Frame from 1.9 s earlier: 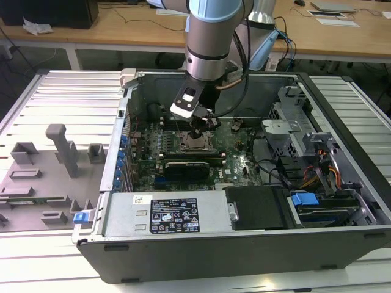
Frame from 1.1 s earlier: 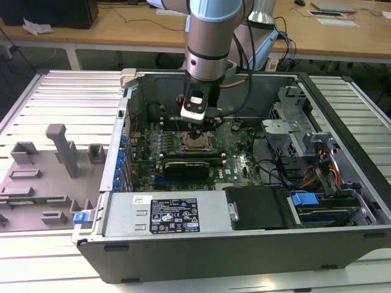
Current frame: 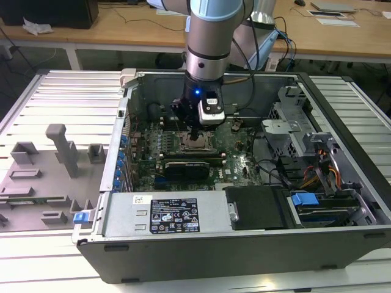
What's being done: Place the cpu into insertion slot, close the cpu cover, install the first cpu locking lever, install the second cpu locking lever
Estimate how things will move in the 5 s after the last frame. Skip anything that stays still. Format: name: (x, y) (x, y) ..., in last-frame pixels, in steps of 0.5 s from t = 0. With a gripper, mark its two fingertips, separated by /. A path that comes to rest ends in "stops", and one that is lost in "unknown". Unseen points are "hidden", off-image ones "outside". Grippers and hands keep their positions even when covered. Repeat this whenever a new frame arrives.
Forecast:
gripper: (195, 139)/(194, 139) (195, 139)/(195, 139) (196, 139)/(195, 139) (197, 139)/(197, 139) (198, 137)/(198, 137) (199, 138)/(199, 138) (195, 139)/(195, 139) (190, 140)/(190, 140) (187, 141)/(187, 141) stops

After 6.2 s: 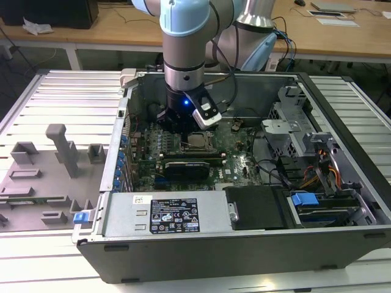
gripper: (184, 142)/(184, 142) (185, 141)/(184, 141) (185, 139)/(185, 139) (191, 139)/(191, 139) (195, 137)/(195, 137) (196, 133)/(196, 133) (196, 133)/(196, 133) (196, 132)/(196, 132) (196, 132)/(195, 132) (192, 132)/(191, 132) (183, 132)/(183, 132)

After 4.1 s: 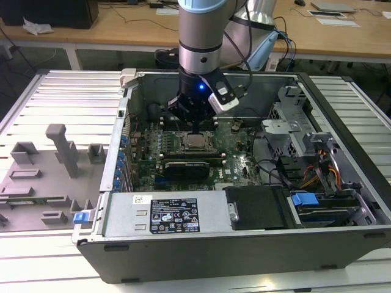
gripper: (195, 132)/(195, 132) (191, 132)/(190, 132) (182, 132)/(182, 132) (175, 133)/(175, 133) (169, 133)/(169, 133) (169, 130)/(169, 130) (169, 128)/(169, 128) (169, 126)/(169, 126) (168, 121)/(168, 121) (167, 116)/(167, 116) (167, 114)/(166, 114)

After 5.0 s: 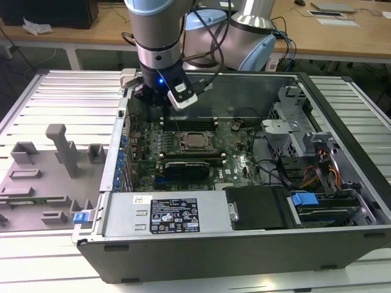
metal CPU locking lever: (176, 122) (179, 122) (183, 122) (189, 125) (192, 126) stops
gripper: (167, 114)/(166, 114) (170, 114)/(170, 114) (181, 114)/(180, 114) (187, 115)/(187, 115) (189, 116)/(189, 116) (193, 116)/(193, 116) (195, 116)/(194, 116) (195, 118)/(195, 119) (195, 118)/(195, 118) (196, 119)/(196, 119) (197, 122)/(196, 122)

